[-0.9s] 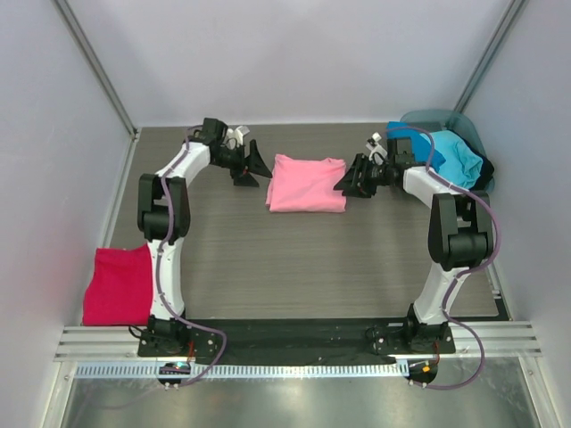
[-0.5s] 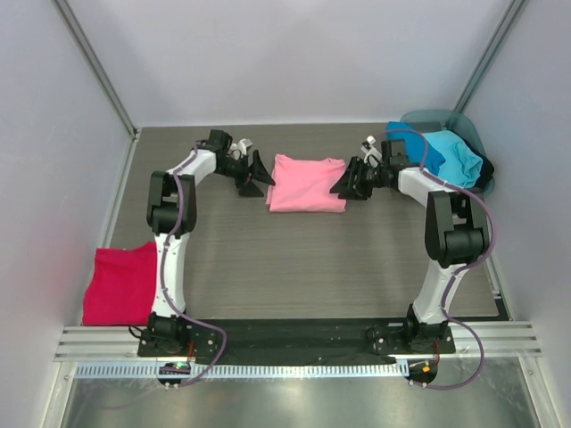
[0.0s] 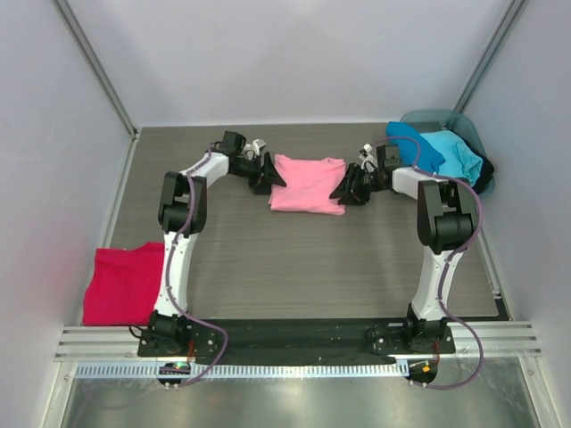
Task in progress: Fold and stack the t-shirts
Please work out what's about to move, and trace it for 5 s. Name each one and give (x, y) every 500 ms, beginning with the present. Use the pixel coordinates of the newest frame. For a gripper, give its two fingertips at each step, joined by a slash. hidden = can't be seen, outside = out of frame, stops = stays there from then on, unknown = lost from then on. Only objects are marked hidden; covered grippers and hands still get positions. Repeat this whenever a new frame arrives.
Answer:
folded pink t-shirt: (308, 185) (309, 185) (273, 218) (224, 249) (184, 269) (148, 281) (134, 280) (133, 283) (131, 285) (126, 285) (124, 286)
left gripper: (286, 185)/(269, 194) (286, 192)/(272, 195) (250, 217)/(241, 215) (201, 243)/(195, 241) (163, 264)/(157, 263) (130, 278)/(125, 277) (118, 271)/(112, 270) (114, 272)/(108, 271) (107, 270)/(101, 270) (100, 266)/(95, 266) (98, 262)/(87, 262)
right gripper: (329, 197)/(339, 204) (331, 194)/(341, 201) (340, 181)/(349, 184) (341, 185)/(351, 187) (337, 189)/(347, 192) (331, 193)/(341, 195) (327, 193)/(337, 195) (325, 194)/(334, 196) (323, 194)/(333, 197) (321, 196)/(330, 198) (320, 197)/(329, 199)

